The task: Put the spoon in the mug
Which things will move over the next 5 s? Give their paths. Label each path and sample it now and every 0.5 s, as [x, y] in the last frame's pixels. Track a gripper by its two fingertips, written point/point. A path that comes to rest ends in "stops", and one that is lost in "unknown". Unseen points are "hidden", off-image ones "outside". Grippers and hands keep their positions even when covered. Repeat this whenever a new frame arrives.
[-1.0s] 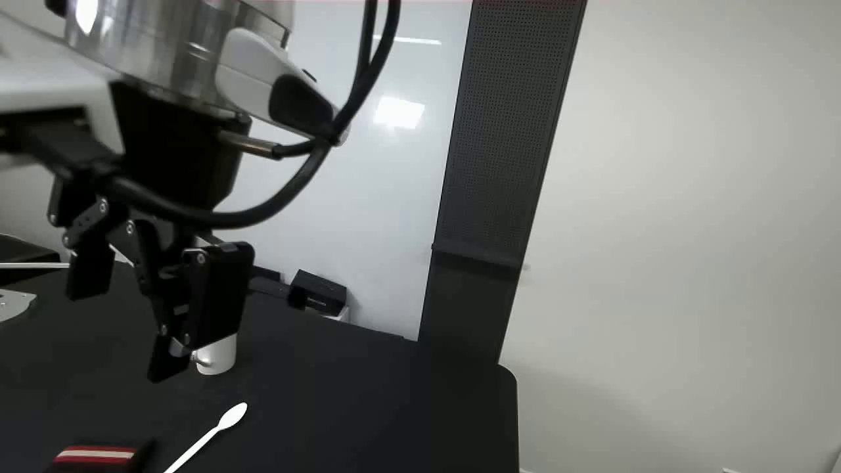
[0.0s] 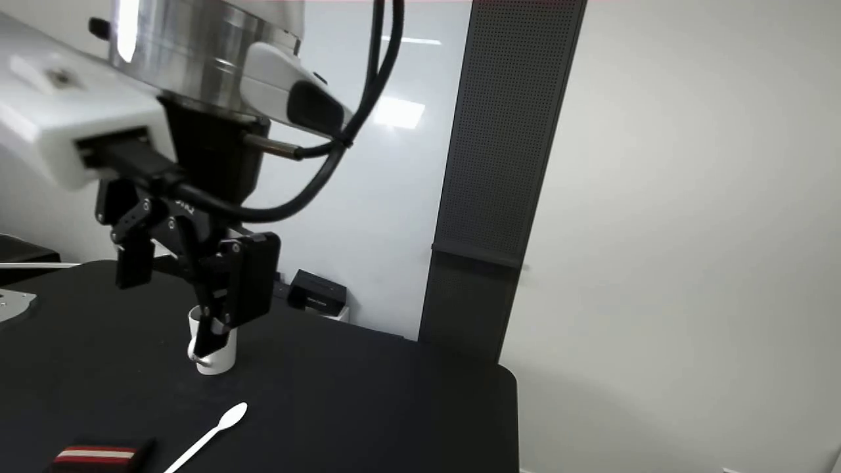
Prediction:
gripper: [207, 345]/[137, 286] [271, 313]/[214, 280] [285, 296]/[238, 277] [273, 304]/[227, 291] [259, 325]/[214, 310] [257, 329]/[213, 313] [251, 356]/[210, 339] [242, 399]/[202, 380] [232, 410]/[193, 391] [236, 423]/[199, 404] [238, 440]/[210, 423]

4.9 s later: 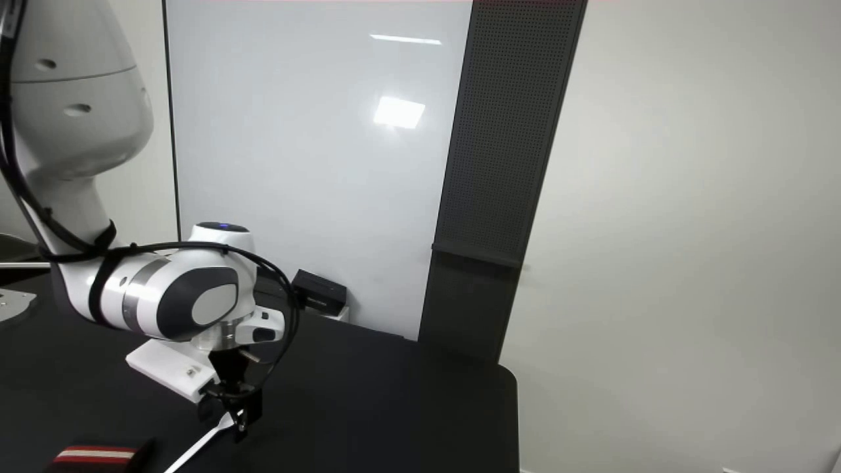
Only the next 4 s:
white plastic spoon: [206, 438] [209, 440] [238, 411] [270, 379] [260, 341] [247, 303] [236, 271] [232, 284] [229, 297]
gripper: [239, 437]/[206, 417] [236, 437]/[220, 427] [252, 432]/[243, 426] [286, 380]/[277, 374] [277, 311]/[269, 305] [261, 259]/[253, 254] [251, 264]/[243, 259] [246, 277]/[237, 272] [242, 291]/[233, 287]

